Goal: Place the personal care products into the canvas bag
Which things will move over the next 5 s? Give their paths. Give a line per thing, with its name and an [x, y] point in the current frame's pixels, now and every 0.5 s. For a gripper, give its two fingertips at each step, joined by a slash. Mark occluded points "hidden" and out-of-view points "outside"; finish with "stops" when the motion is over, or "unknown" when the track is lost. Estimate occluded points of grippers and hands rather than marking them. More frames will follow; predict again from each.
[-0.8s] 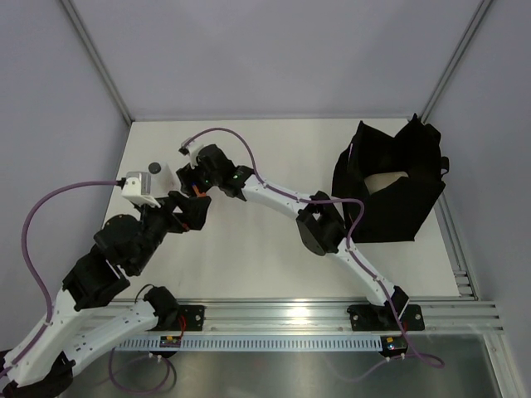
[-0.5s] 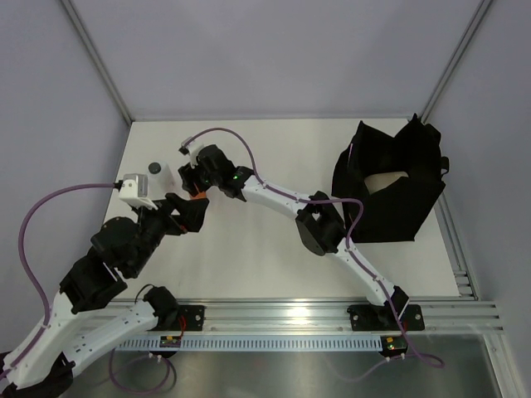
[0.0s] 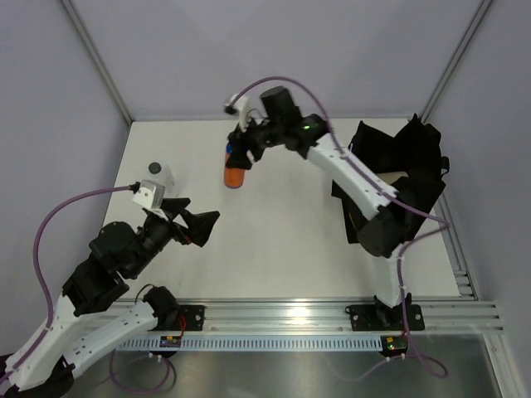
orange pump bottle with blue top: [235, 166] [386, 119] [404, 155] [397, 157] [403, 153] [396, 160] [400, 161] stops
robot's left gripper: [191, 199]/[219, 211] [221, 198]/[247, 216] [222, 205]/[247, 223] [219, 204]/[244, 222] [218, 205]/[244, 223] [219, 205]/[244, 223] [211, 208]/[240, 217] [163, 199]/[191, 186] [147, 189]/[177, 182] [141, 184]/[170, 180] [155, 177]/[170, 176]
robot's right gripper: [227, 166]/[234, 151] [382, 117]/[403, 104] [398, 144]/[416, 140] [389, 147]/[407, 141] [394, 143]/[412, 138] [380, 150]/[406, 143] [386, 132]/[416, 115] [359, 186]/[379, 169] [357, 193]/[376, 172] [355, 197]/[374, 174] [356, 198]/[374, 175]

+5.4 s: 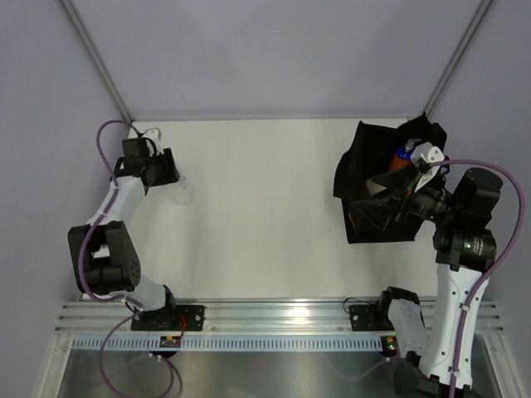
white bottle with dark cap: [176, 182] [248, 169] [286, 198] [284, 204] [288, 195] [293, 193] [336, 164] [387, 145] [400, 162] [392, 177] [379, 196]
robot's left gripper: [166, 177]/[179, 175] [234, 162]/[243, 168] [274, 186]/[276, 198] [278, 190]/[279, 203] [285, 177]/[286, 189] [285, 174]/[287, 186] [239, 122]/[260, 149] [218, 187]/[242, 204] [205, 193]/[231, 210] stops
robot's right gripper: [355, 202]/[373, 178] [353, 205]/[364, 174] [314, 199]/[318, 173] [300, 212]/[297, 188] [291, 212]/[293, 191] [291, 208]/[291, 195] [328, 186]/[334, 174] [386, 149]/[401, 140] [399, 180]/[412, 169] [397, 182]/[416, 169] [392, 157]/[425, 145]

